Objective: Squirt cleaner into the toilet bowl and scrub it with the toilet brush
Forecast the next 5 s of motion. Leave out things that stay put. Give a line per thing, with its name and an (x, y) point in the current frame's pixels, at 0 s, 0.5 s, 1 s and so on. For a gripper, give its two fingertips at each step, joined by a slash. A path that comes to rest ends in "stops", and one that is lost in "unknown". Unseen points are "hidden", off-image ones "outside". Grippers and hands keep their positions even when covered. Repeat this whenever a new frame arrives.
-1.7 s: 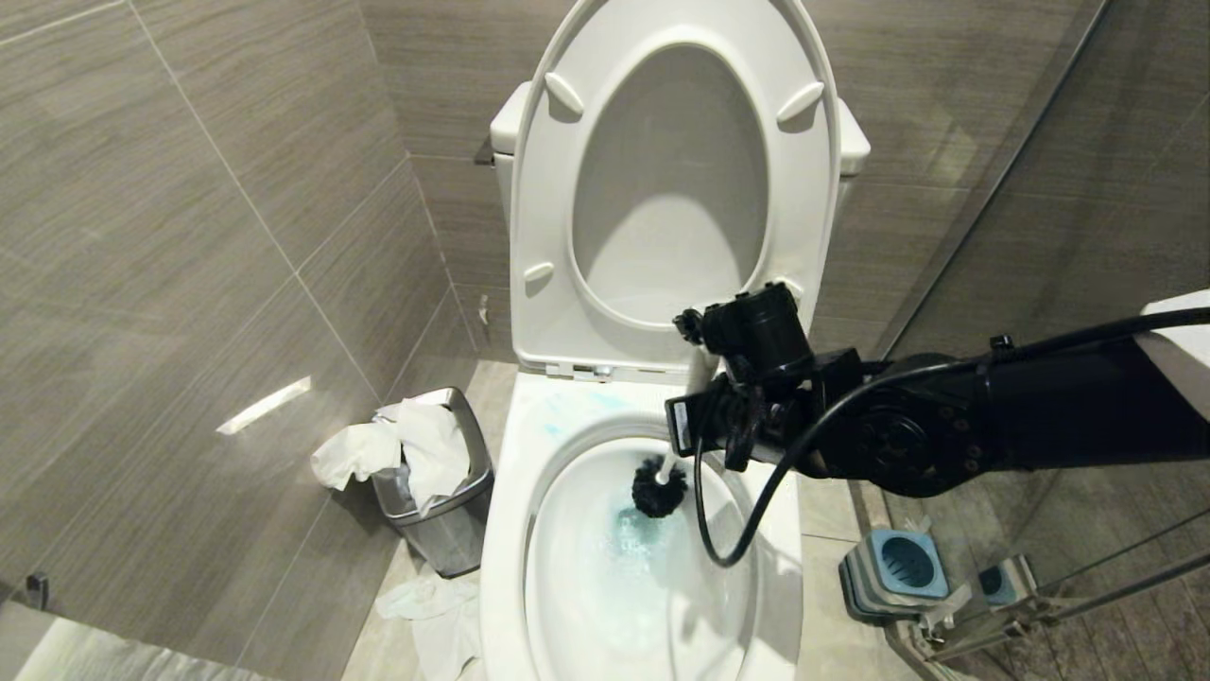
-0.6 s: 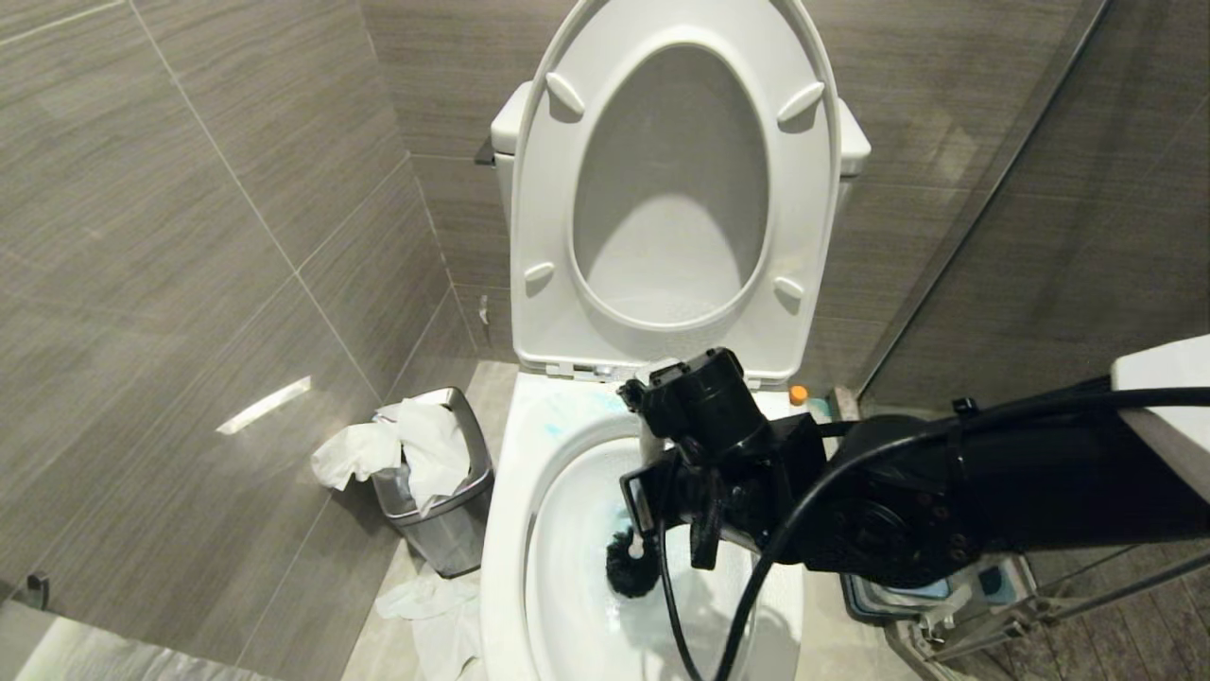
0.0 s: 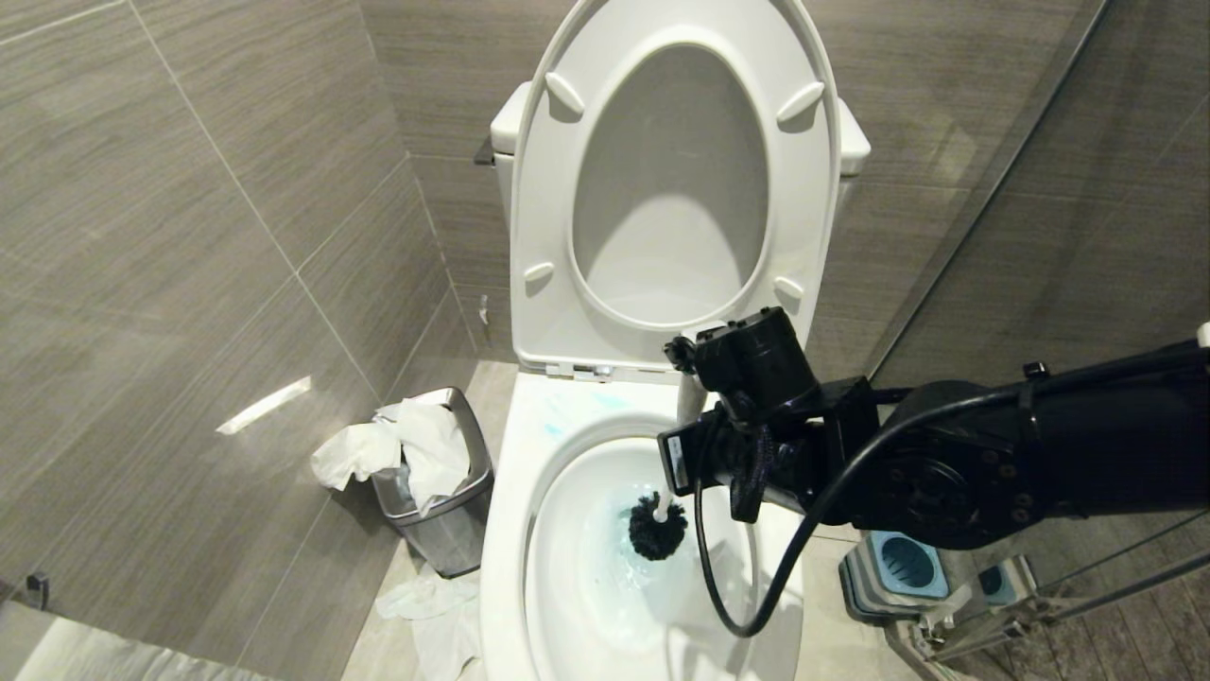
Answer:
white toilet brush with black bristles: (671, 473) (657, 469) (645, 463) (647, 458) (646, 467) (676, 449) (699, 406) (707, 388) (744, 371) (828, 358) (957, 352)
robot's right gripper: (682, 436)/(693, 433) (652, 447)/(661, 445) (657, 423)/(666, 421) (653, 422)/(663, 420) (642, 437)/(651, 435) (687, 410)/(698, 408) (715, 365)/(728, 363) (725, 351)/(737, 350) (748, 332)/(761, 332) (850, 299)/(863, 300) (1007, 284)/(1021, 286)

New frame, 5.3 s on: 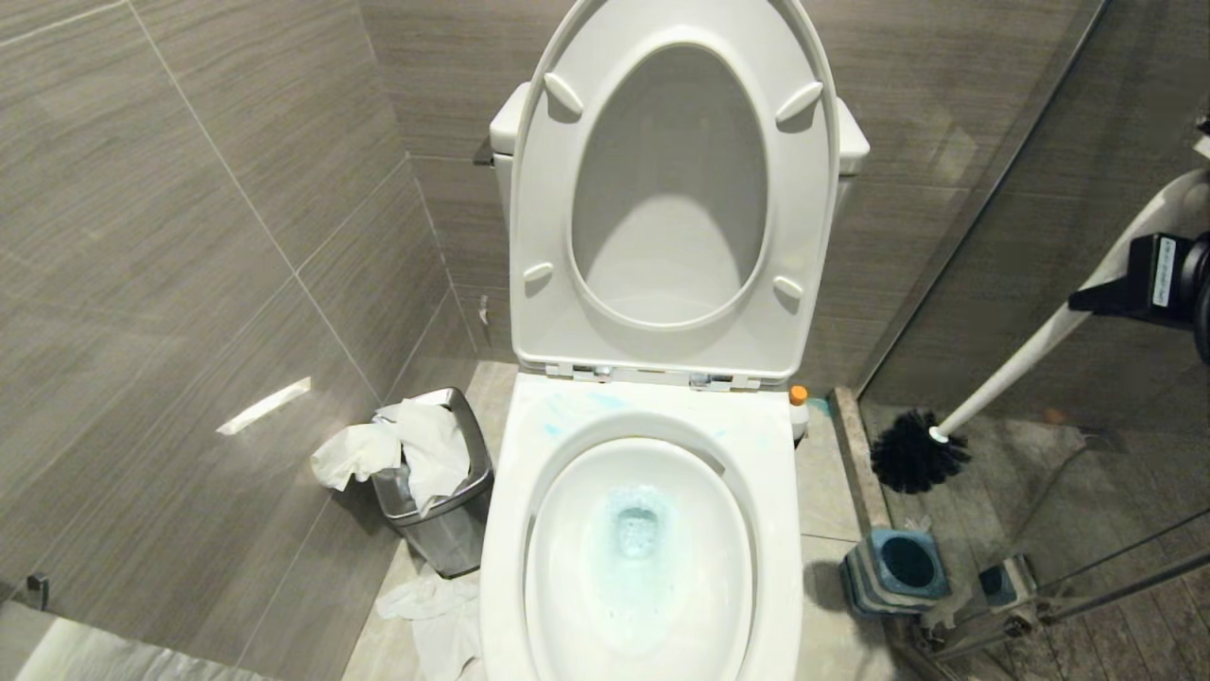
white toilet brush with black bristles: (1027, 348) (1022, 402) (1006, 445) (989, 479) (978, 495) (969, 503) (959, 508) (952, 513) (949, 520) stops
robot's right gripper: (1075, 303)/(1088, 306) (1058, 373)/(1071, 374) (1037, 414)/(1049, 415) (1018, 448)/(1030, 450) (1007, 458)/(1018, 459) (995, 474)/(1006, 475) (982, 483)/(992, 484) (965, 497)/(974, 498) (960, 512)/(970, 513) (958, 514)/(960, 514) (937, 511)/(971, 514)

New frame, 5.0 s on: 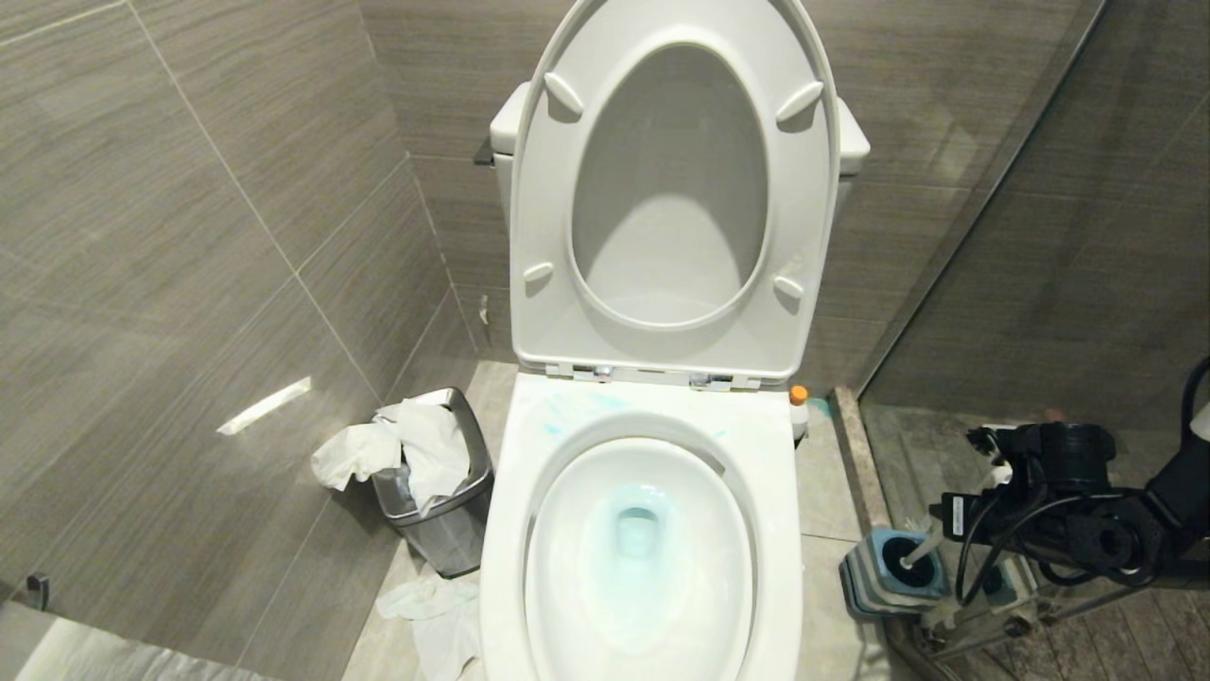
robot's right gripper: (937, 511)/(971, 514) (923, 522)/(985, 527) (926, 518)/(998, 521) (979, 435)/(1020, 431) (1058, 372)/(1060, 372) (1180, 279)/(1182, 278) outside outside stops

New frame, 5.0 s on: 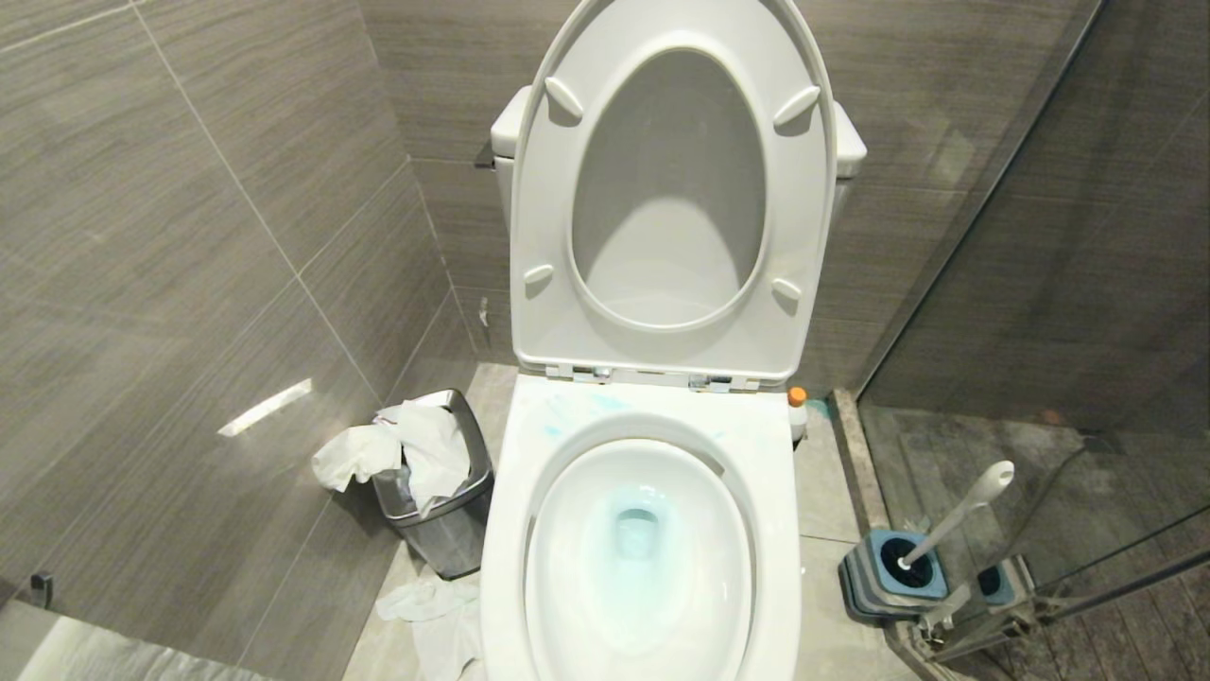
white tissue: hidden hidden hidden hidden hidden hidden hidden (147, 159) (258, 95) (334, 71) (385, 104)
robot's left gripper: outside outside outside outside outside outside outside (166, 194)/(169, 194) (289, 93)/(291, 93) (350, 63)/(353, 63) (397, 93)/(399, 93)

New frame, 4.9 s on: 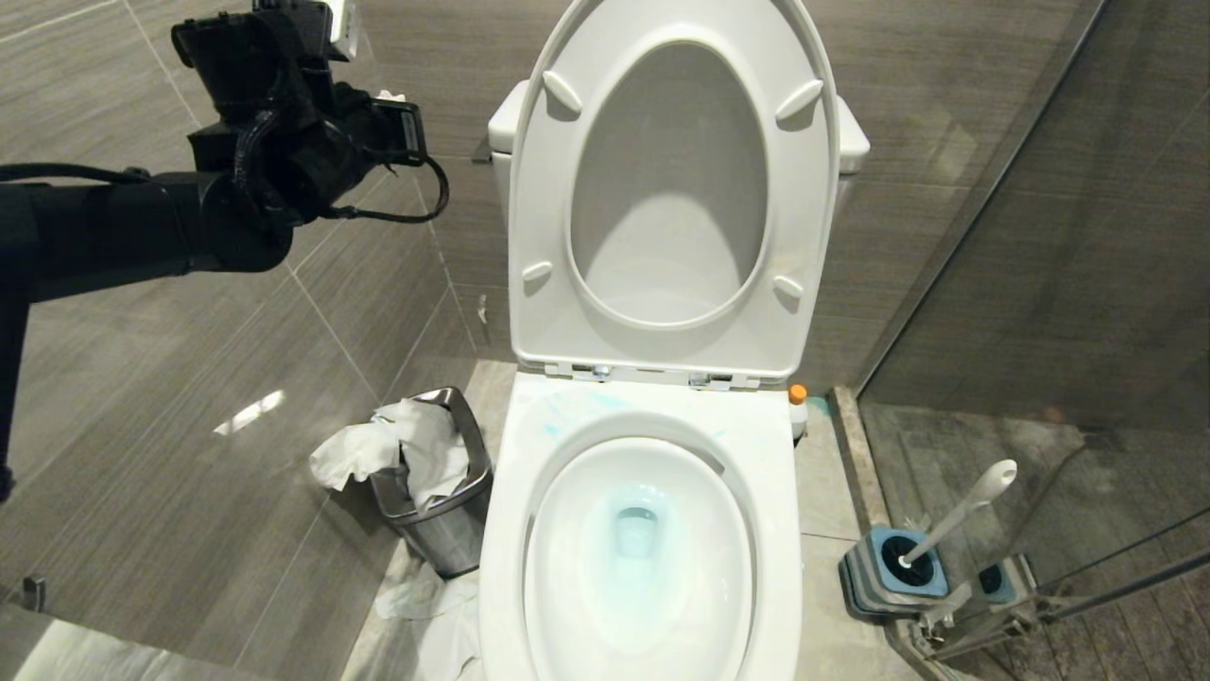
white toilet brush with black bristles: (945, 524) (961, 511) stops
white toilet seat and lid: (673, 187) (682, 166) stops
white tissue: (388, 108) (371, 77) (383, 58) (407, 71) (431, 100) (445, 120) (452, 134) (460, 148) (455, 135) (447, 114) (442, 102)
chrome flush lever: (482, 157) (465, 112) (459, 96) (460, 98) (461, 101) (463, 109) (466, 119) (468, 130) (466, 120) (462, 105) (459, 96)
robot's left gripper: (398, 97)/(401, 98) (383, 65)/(385, 65) (385, 37)/(388, 37) (433, 68)/(435, 68) (447, 95)/(450, 96) (462, 118)/(464, 118) (483, 147)/(485, 147) (483, 149)/(485, 149) (479, 142)/(481, 142) (471, 125)/(473, 126) (428, 53)/(430, 53)

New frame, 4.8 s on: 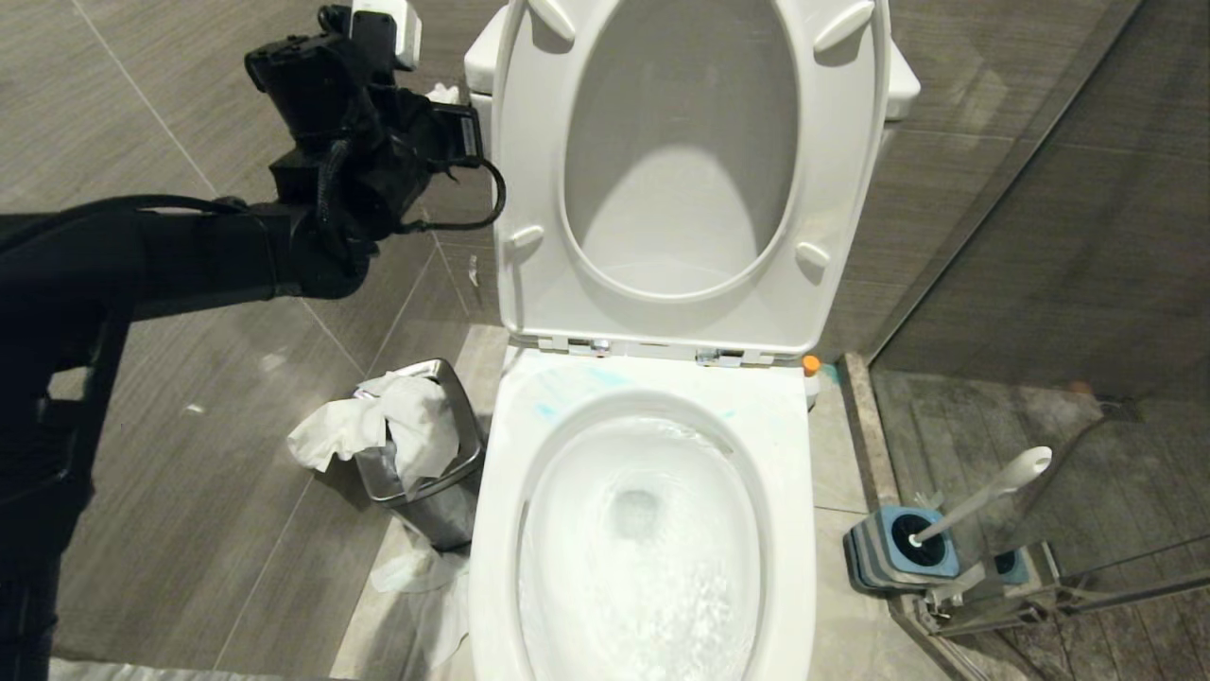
white tissue: (442, 102) hidden hidden hidden hidden (401, 23) (437, 56) (452, 66) (467, 76) (470, 88) (461, 104)
robot's left gripper: (454, 90)/(456, 91) outside outside outside outside (433, 11)/(435, 11) (469, 34)/(471, 34) (500, 53)/(502, 54) (512, 64)/(514, 64) (534, 74)/(536, 73) (531, 99)/(533, 98)

